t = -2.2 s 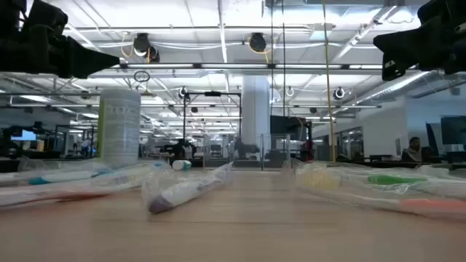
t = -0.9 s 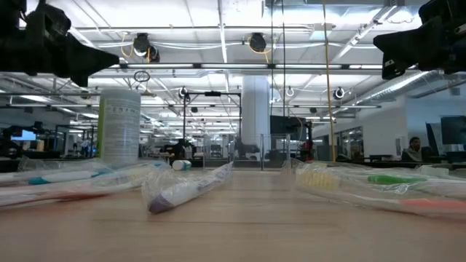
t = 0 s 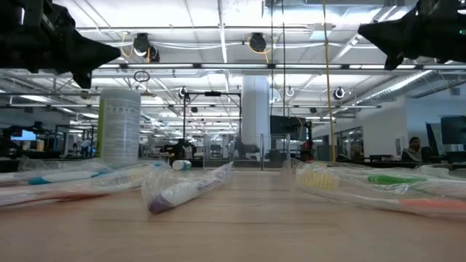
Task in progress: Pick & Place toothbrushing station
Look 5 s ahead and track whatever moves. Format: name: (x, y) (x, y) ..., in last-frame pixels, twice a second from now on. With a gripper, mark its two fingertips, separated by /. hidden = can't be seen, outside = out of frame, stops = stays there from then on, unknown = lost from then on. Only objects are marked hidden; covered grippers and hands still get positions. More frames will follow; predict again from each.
robot's left gripper: (121, 53)/(120, 51) (129, 42)/(128, 41) (138, 44)/(138, 43) (143, 53)/(143, 52) (148, 66)/(148, 65) (151, 100)/(151, 98) (146, 143)/(146, 144) (147, 162)/(148, 163) (146, 164)/(148, 165) (146, 165)/(147, 166) (147, 174)/(147, 176)
robot's right gripper: (359, 44)/(359, 44) (353, 47)/(353, 48) (343, 48)/(343, 49) (327, 42)/(327, 42) (315, 69)/(315, 69) (312, 82)/(313, 83) stops

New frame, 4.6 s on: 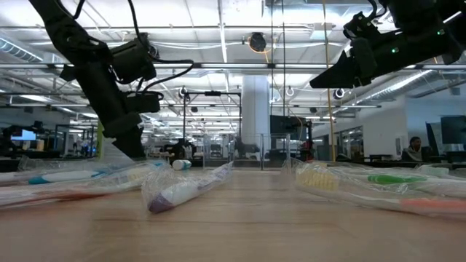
wrapped blue and white toothbrush: (124, 167) (133, 162) (143, 157) (155, 150) (176, 127) (191, 99) (203, 91) (217, 96) (225, 104) (223, 116) (220, 128)
robot's left gripper: (146, 166)/(147, 167) (146, 175)/(147, 176) (153, 173)/(153, 173) (190, 141)/(190, 141) (210, 108)/(210, 107) (215, 75)/(216, 75) (215, 55)/(216, 54) (241, 65)/(242, 65) (242, 81)/(243, 81) (242, 94)/(244, 94) (236, 110)/(238, 110)

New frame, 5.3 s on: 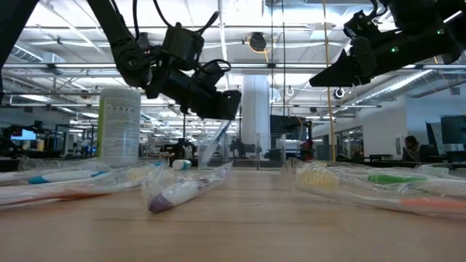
robot's left gripper: (234, 117)/(236, 117) (225, 118)/(233, 119) (217, 97)/(226, 99) (195, 96)/(202, 98) (180, 123)/(189, 122) (170, 143)/(181, 146) (138, 147)/(147, 153) (140, 147)/(148, 153) (140, 120)/(150, 121) (163, 136)/(171, 135) (173, 149)/(182, 148)
robot's right gripper: (311, 82)/(312, 83) (311, 82)/(312, 84) (313, 87)/(314, 88) (313, 88)/(314, 89) (313, 89)/(315, 90) (314, 89)/(315, 90) (317, 97)/(318, 98) (320, 102)/(321, 103) (322, 108)/(324, 109) (317, 94)/(319, 96) (317, 93)/(318, 95)

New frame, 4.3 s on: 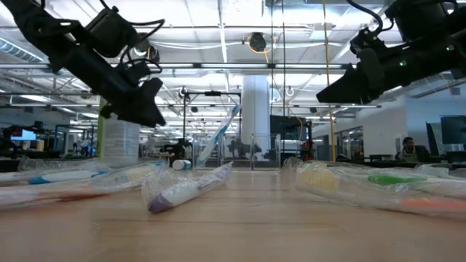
small teal mouthwash bottle: (182, 165) (183, 165) (184, 165) (185, 164) hidden hidden (161, 164) (161, 164) (161, 164) (159, 164) (157, 164)
robot's left gripper: (159, 125)/(167, 123) (173, 143)/(182, 141) (180, 157)/(189, 155) (177, 168)/(187, 168) (178, 170)/(184, 170) (183, 166)/(183, 166) (179, 141)/(185, 142) (179, 140)/(185, 143) (177, 143)/(175, 149) (164, 162)/(159, 167) (155, 163)/(151, 167)

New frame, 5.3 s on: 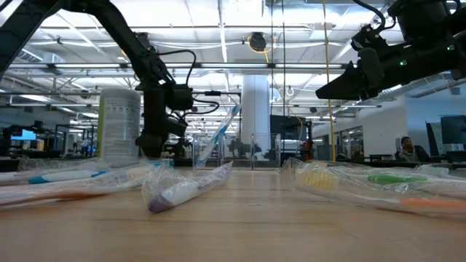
small teal mouthwash bottle: (157, 164) (162, 145) (168, 127) (177, 108) (201, 88) (236, 76) (259, 59) (263, 53) (259, 58) (261, 57) (266, 53)
robot's left gripper: (155, 165)/(152, 168) (158, 166)/(156, 168) (162, 147)/(160, 148) (176, 108)/(175, 108) (202, 81)/(199, 86) (232, 74)/(227, 83) (260, 50)/(257, 60) (259, 50)/(257, 60) (256, 54)/(254, 63) (256, 54)/(255, 63) (264, 46)/(263, 56)
robot's right gripper: (317, 93)/(319, 95) (317, 93)/(319, 95) (317, 93)/(319, 95) (317, 92)/(318, 95) (317, 92)/(318, 94) (316, 91)/(318, 94) (306, 54)/(307, 64) (298, 51)/(299, 63) (279, 55)/(281, 67) (278, 52)/(279, 65) (279, 51)/(279, 64)

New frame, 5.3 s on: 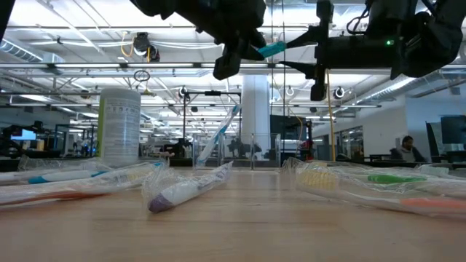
small teal mouthwash bottle: (268, 51) (271, 54) (272, 59) (275, 62) (277, 62) (277, 62) (276, 63) (274, 66) (268, 71) (267, 62) (269, 50)
robot's left gripper: (265, 47)/(264, 56) (267, 50)/(266, 60) (275, 55)/(273, 65) (272, 58)/(270, 68) (276, 56)/(274, 66) (274, 57)/(272, 66) (274, 54)/(270, 69) (256, 35)/(254, 53) (220, 38)/(218, 30) (236, 38)/(234, 22) (247, 37)/(247, 20)
robot's right gripper: (280, 49)/(280, 62) (279, 48)/(278, 61) (278, 54)/(278, 67) (278, 56)/(279, 68) (279, 56)/(279, 66) (278, 57)/(279, 66) (279, 59)/(279, 67) (276, 61)/(277, 69) (272, 66)/(273, 73) (274, 58)/(273, 65) (278, 47)/(275, 55)

